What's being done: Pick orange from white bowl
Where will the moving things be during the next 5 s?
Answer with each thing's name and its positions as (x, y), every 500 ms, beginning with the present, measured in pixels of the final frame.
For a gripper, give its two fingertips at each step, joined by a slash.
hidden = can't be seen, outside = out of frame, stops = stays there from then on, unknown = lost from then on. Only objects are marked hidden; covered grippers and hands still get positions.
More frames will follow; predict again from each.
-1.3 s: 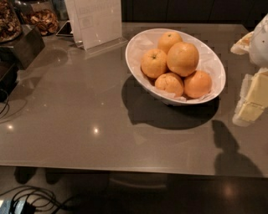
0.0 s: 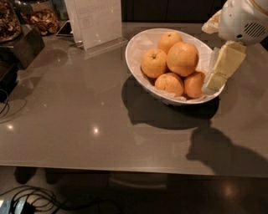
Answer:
large orange: (183, 59) (183, 59) (183, 59) (183, 59) (183, 59) (183, 59) (183, 59) (183, 59) (183, 59) (191, 53) (214, 57)
robot gripper: (208, 91)/(204, 29) (198, 81)/(200, 27) (196, 77)/(200, 26) (193, 77)/(199, 29) (187, 74)/(196, 32) (185, 74)/(194, 37) (182, 75)/(192, 41) (181, 75)/(191, 45) (181, 75)/(190, 46) (189, 71)/(198, 42) (210, 77)/(223, 45)

